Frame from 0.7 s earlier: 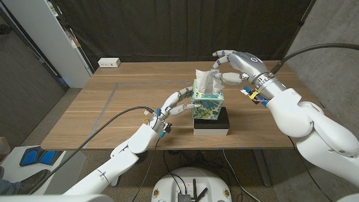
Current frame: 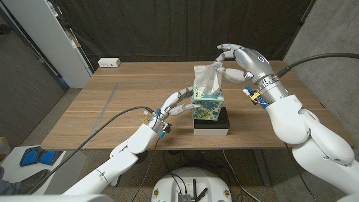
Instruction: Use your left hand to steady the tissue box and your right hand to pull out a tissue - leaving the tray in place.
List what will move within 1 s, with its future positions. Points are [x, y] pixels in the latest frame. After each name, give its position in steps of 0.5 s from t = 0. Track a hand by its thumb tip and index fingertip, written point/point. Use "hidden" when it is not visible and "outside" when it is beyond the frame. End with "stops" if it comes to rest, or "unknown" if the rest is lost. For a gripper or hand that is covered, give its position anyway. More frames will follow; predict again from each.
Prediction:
right hand: [217, 69]/[215, 63] [219, 63]/[217, 57] [221, 59]/[218, 54]

